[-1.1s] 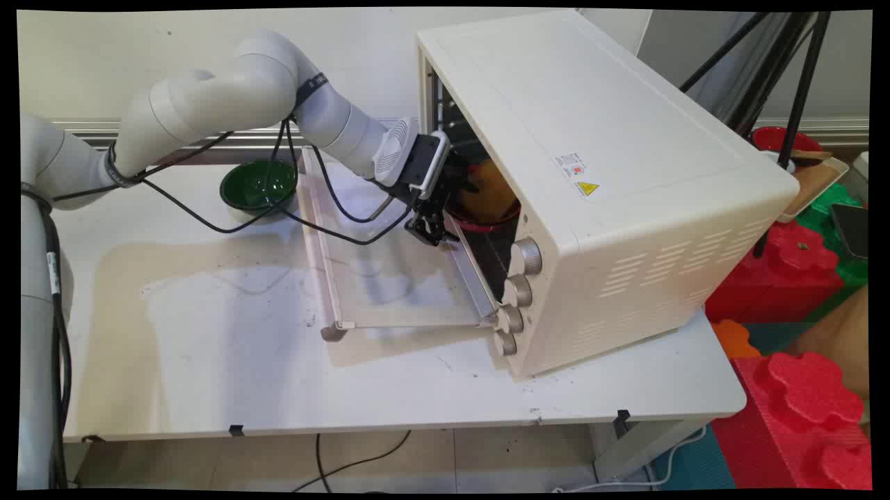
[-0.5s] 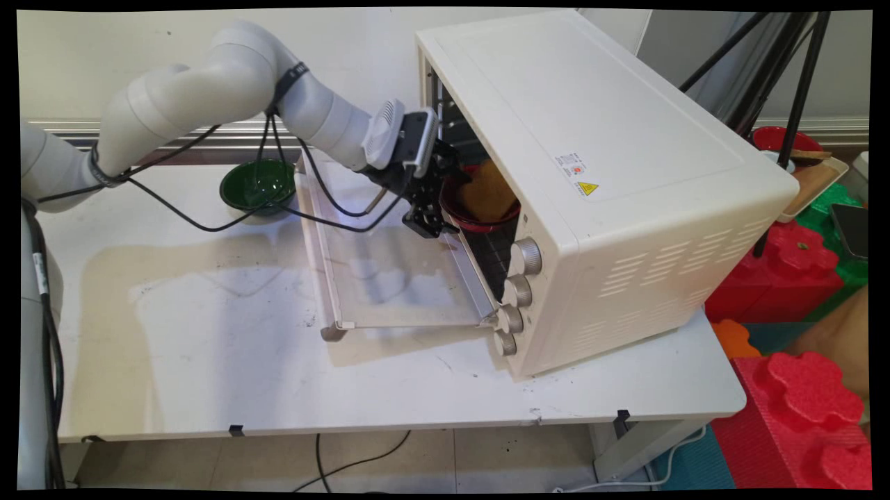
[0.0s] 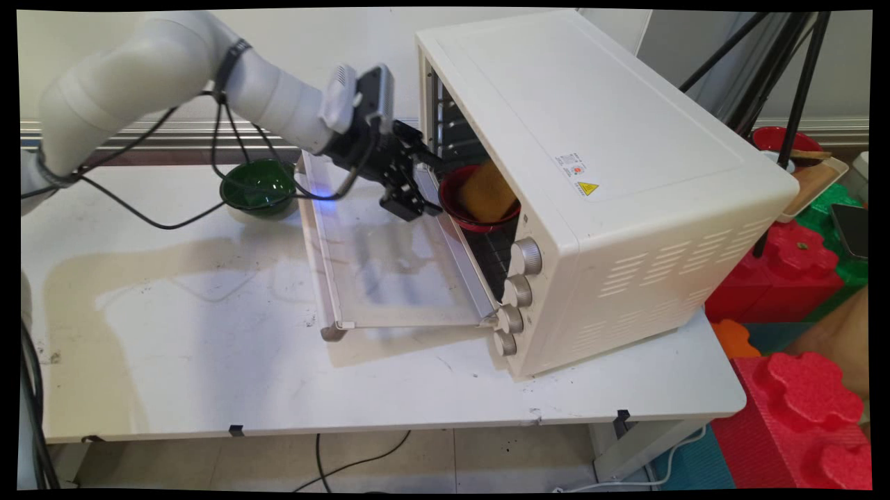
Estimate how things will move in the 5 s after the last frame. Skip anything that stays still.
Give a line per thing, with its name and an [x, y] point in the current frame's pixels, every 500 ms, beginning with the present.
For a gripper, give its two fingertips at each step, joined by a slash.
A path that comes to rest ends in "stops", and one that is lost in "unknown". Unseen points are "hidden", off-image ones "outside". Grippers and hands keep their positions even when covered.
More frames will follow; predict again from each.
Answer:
black two-finger robot gripper: [439, 211]/[441, 162] [406, 193]/[400, 149] [373, 175]/[360, 135] [330, 182]/[318, 143] [285, 194]/[277, 154] [252, 229]/[246, 189] [246, 260]/[241, 219] [256, 280]/[253, 247] [271, 278]/[272, 269] [291, 278]/[292, 272] [304, 267]/[305, 261]

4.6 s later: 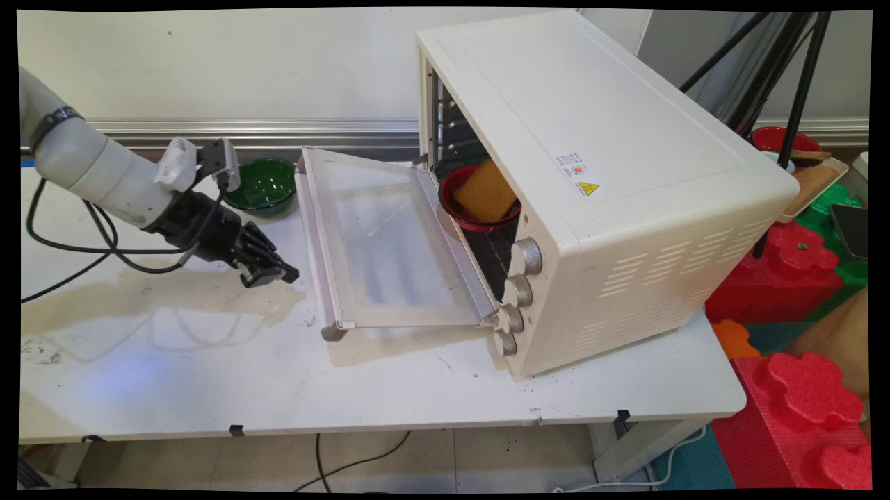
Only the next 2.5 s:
glass oven door: [385, 239] [386, 236] [389, 229] [398, 214] [422, 195] [439, 185]
black two-finger robot gripper: [295, 278]/[296, 272] [306, 264]/[307, 258] [318, 242]/[319, 237] [335, 205]/[336, 199] [355, 170]/[355, 165] [363, 156]/[363, 150]

